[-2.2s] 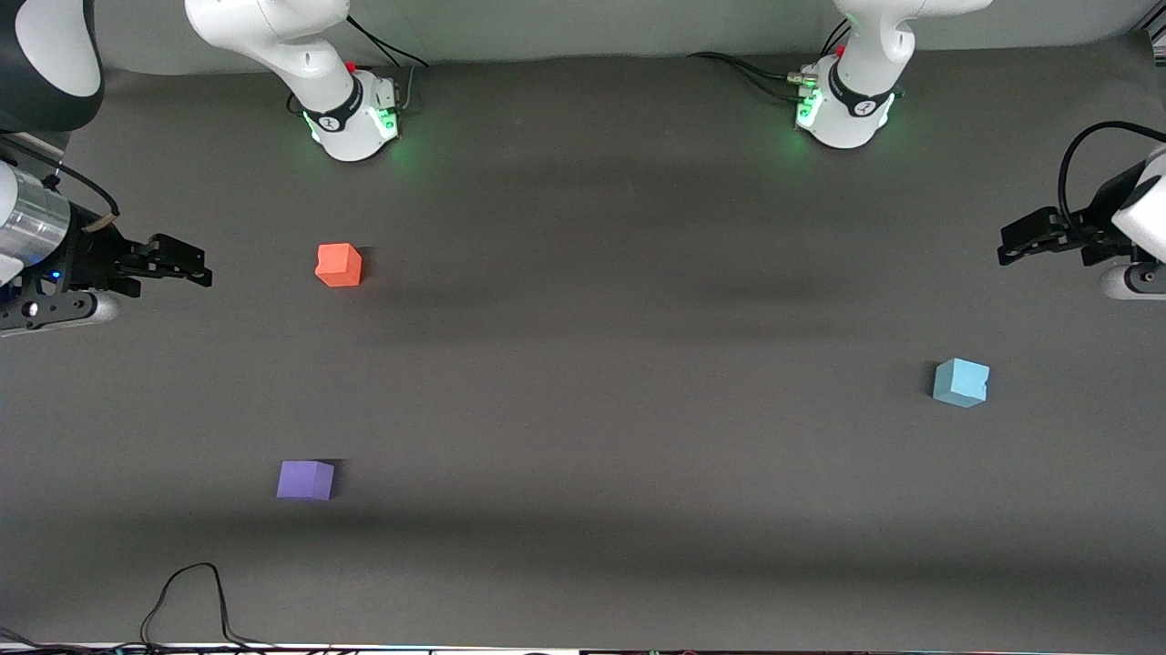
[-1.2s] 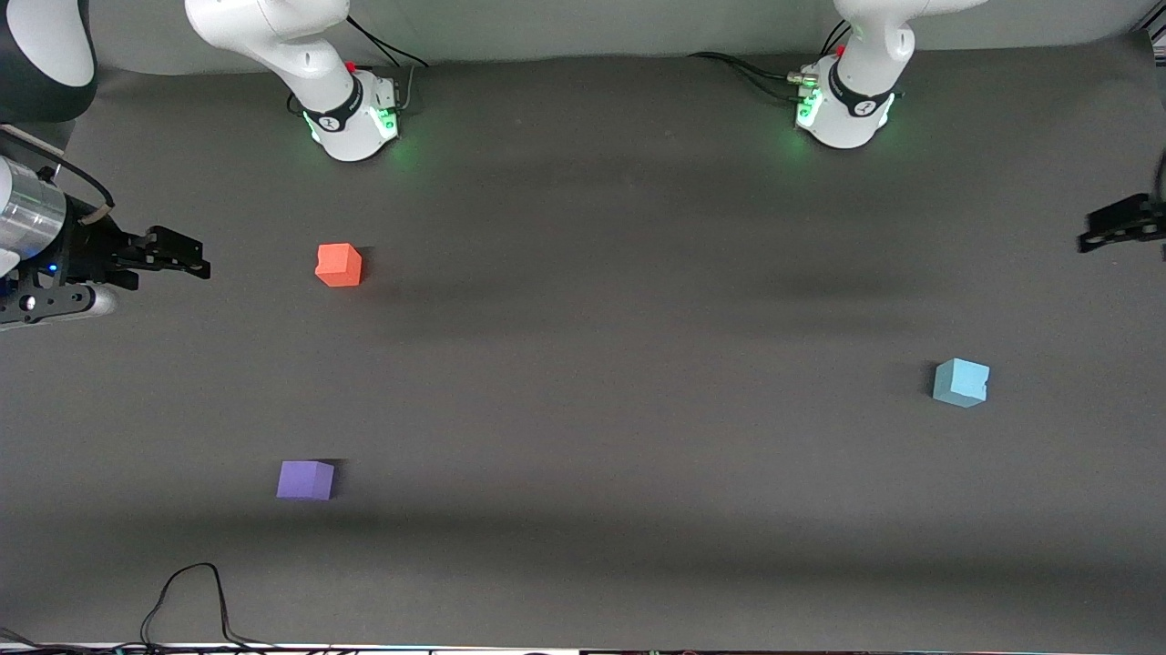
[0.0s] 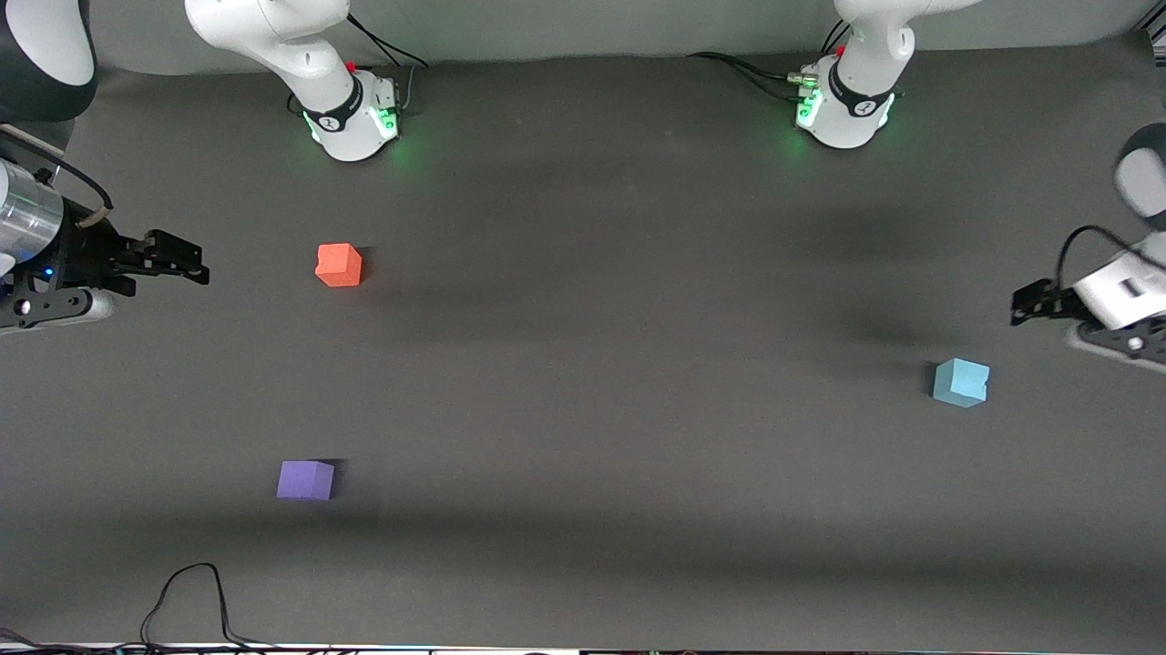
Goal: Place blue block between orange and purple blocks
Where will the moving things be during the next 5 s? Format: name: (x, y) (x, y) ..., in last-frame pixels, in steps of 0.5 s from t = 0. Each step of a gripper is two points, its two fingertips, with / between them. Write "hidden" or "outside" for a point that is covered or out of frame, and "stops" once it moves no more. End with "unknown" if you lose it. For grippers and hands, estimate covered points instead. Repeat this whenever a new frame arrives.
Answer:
light blue block: (960, 382) (960, 382) (960, 382) (960, 382) (960, 382) (960, 382) (960, 385) (977, 374) (871, 357) (711, 339) (593, 319)
robot's left gripper: (1017, 320)/(1082, 338) (965, 342)/(1020, 359) (945, 356)/(997, 372) (939, 361)/(990, 376) (943, 368)/(995, 384) (937, 376)/(988, 391) (946, 384)/(976, 393) (966, 379)/(996, 388) (886, 361)/(919, 363) (690, 341)/(722, 335) (571, 326)/(599, 321)
robot's right gripper: (137, 289)/(204, 278) (149, 295)/(216, 284) (141, 303)/(210, 292) (136, 301)/(204, 290) (103, 301)/(172, 291) (101, 300)/(170, 289) (109, 302)/(177, 290) (102, 302)/(170, 291) (87, 303)/(155, 290) (81, 305)/(149, 288) (62, 305)/(130, 285)

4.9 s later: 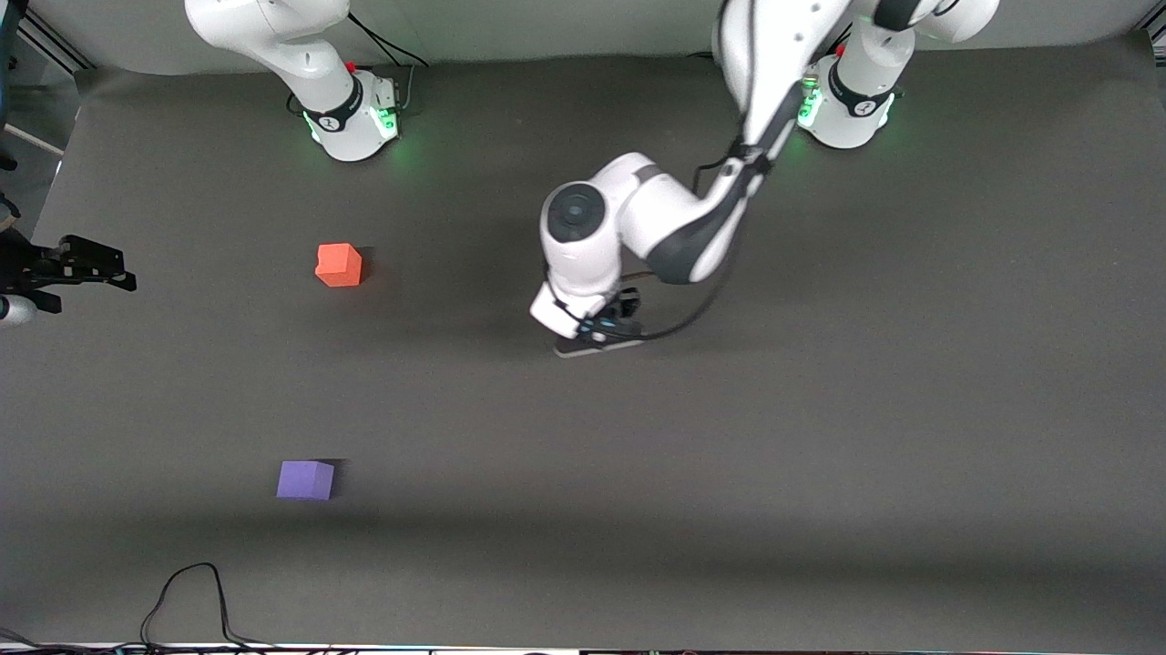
light blue block: (596, 318) (570, 322) stops
robot's left gripper: (579, 328)/(608, 323) (553, 322)/(578, 319) (549, 326)/(583, 321) (550, 336)/(602, 327) (717, 346)/(781, 334) (919, 300)/(990, 295) (978, 268)/(1053, 266) (993, 260)/(1070, 258) stops
robot's right gripper: (62, 305)/(131, 285) (59, 303)/(127, 281) (61, 306)/(126, 281) (63, 308)/(127, 282) (60, 308)/(125, 282) (63, 309)/(127, 282) (140, 296)/(204, 270) (301, 227)/(367, 206) (431, 216)/(494, 201) (509, 257)/(568, 248) (531, 294)/(585, 287)

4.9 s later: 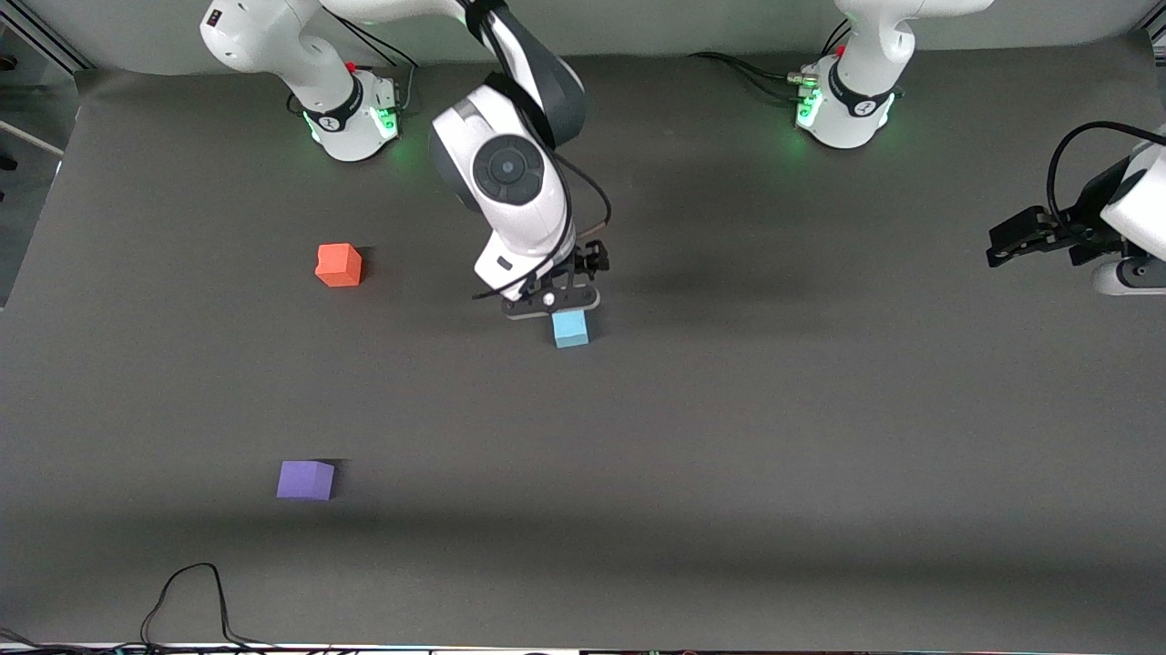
light blue block: (570, 324) (570, 324) (570, 324) (575, 321) (534, 297) (485, 270) (348, 293) (250, 307) (267, 344) (310, 362) (325, 368)
robot's right gripper: (533, 282)/(588, 275) (536, 315)/(586, 310) (546, 328)/(592, 323) (561, 325)/(589, 322) (547, 316)/(575, 314) (467, 267)/(500, 264) (338, 290)/(371, 283) (210, 312)/(240, 304) (247, 350)/(273, 345) (296, 361)/(320, 358) (303, 372)/(325, 367)

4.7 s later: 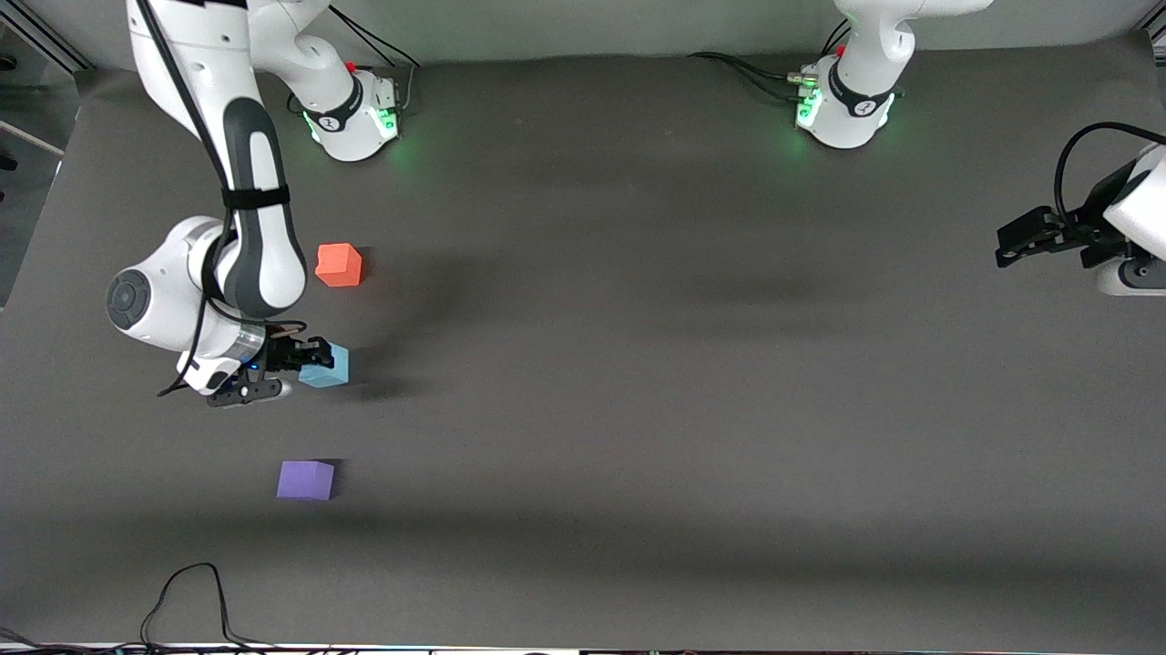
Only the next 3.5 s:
robot's right gripper: (307, 367)/(329, 363) (299, 372)/(321, 368) (289, 374)/(330, 368) (273, 381)/(316, 372) (192, 386)/(244, 369) (173, 379)/(231, 358) (150, 345)/(213, 325) (153, 312)/(213, 293)

